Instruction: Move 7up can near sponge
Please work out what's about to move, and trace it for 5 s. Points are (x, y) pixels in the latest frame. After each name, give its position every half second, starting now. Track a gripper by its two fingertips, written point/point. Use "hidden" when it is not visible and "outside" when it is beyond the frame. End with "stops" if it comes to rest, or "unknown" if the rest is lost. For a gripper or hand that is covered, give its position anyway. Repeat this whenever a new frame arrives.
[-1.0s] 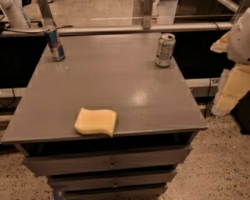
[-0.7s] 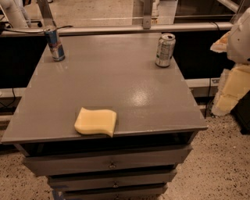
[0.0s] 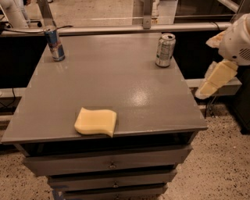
silver 7up can: (165, 50) (165, 50) (165, 50) (165, 50) (165, 50) (165, 50) (166, 51) (165, 52) (159, 55) (142, 66) (123, 79)
robot gripper: (198, 96)/(207, 43) (186, 79)/(205, 37) (176, 69)/(199, 37) (167, 63)/(193, 41) (160, 59)/(185, 42) (155, 56)/(176, 40) (156, 53)/(169, 40) (157, 51)/(164, 41) (152, 54)/(159, 43) (134, 66)/(142, 52) (115, 81)/(123, 64)

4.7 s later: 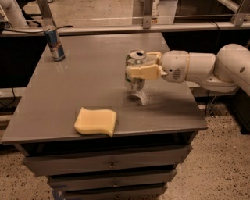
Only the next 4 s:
silver 7up can: (136, 71) (117, 84) (105, 93) (97, 97) (95, 98) stops
yellow sponge: (96, 122) (96, 122) (94, 126) (91, 131) stops
robot gripper: (127, 71)/(136, 56) (109, 86)/(117, 69) (96, 96)/(104, 77) (88, 101)/(96, 81) (86, 102)/(94, 82) (87, 108)/(95, 79) (93, 114)/(101, 75) (107, 110)/(114, 68) (132, 93)/(138, 53)

